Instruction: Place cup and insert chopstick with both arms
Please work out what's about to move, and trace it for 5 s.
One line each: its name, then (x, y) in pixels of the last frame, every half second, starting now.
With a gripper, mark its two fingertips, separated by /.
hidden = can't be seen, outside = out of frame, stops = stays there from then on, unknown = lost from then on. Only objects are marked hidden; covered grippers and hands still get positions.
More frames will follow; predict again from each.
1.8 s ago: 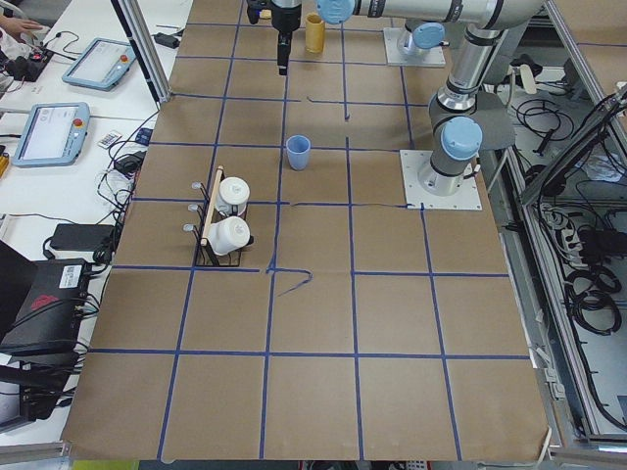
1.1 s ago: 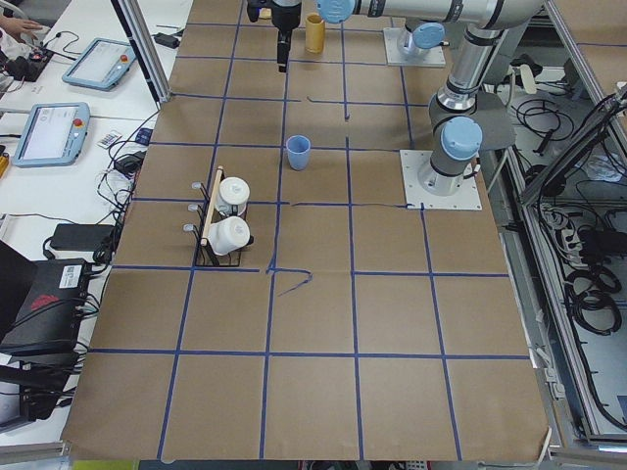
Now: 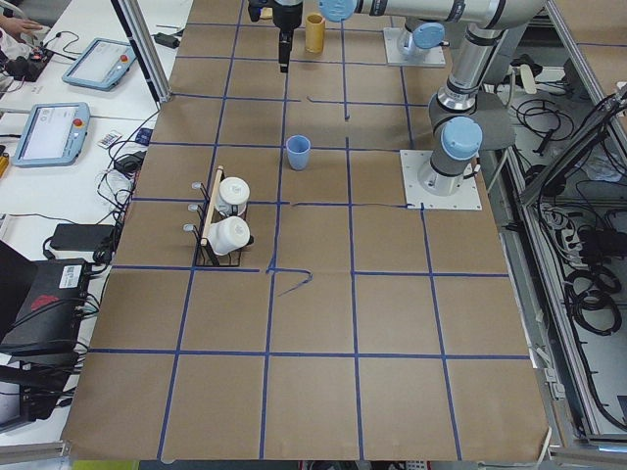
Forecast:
light blue cup: (298, 153) (298, 153) (298, 153) (298, 153) (299, 152) (300, 151) (300, 143) (296, 108) (293, 93) (291, 84) (288, 85)
robot's left gripper: (285, 74)/(287, 54) (285, 76)/(287, 56) (285, 104)/(289, 84) (290, 153)/(296, 133) (295, 165)/(301, 145) (300, 166)/(303, 152) (301, 154)/(301, 152) (299, 114)/(299, 113) (299, 90)/(299, 89) (294, 88)/(294, 87) (292, 90)/(291, 89)

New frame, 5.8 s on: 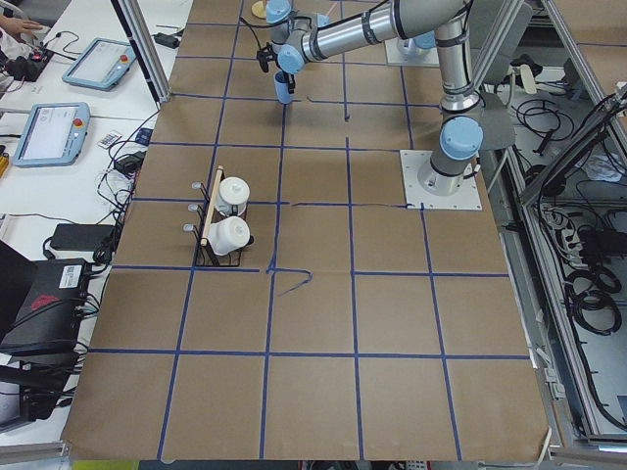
robot's left gripper: (291, 93)/(290, 91) (285, 91)/(281, 78) (265, 86)/(264, 67) (278, 82)/(282, 64) stops
robot's right gripper: outside outside outside (321, 2)/outside (332, 14)/outside (334, 14)/(333, 4) (333, 7)/(333, 6) (331, 4)/(331, 3) outside outside outside

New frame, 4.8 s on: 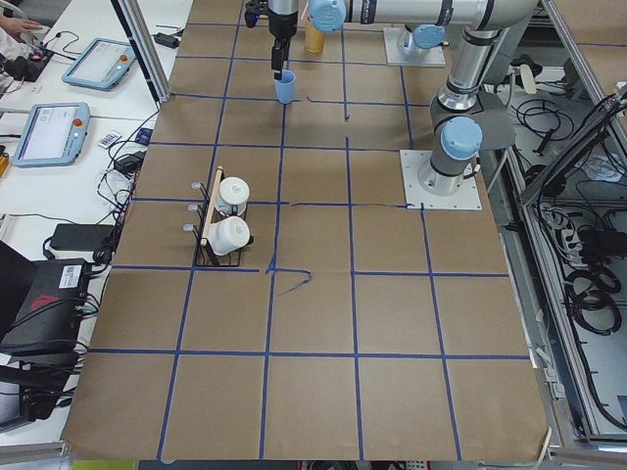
robot's right gripper: outside outside outside (293, 11)/(294, 11) (296, 30)/(297, 29) (295, 32)/(299, 29) (292, 25)/(302, 14) outside outside outside outside

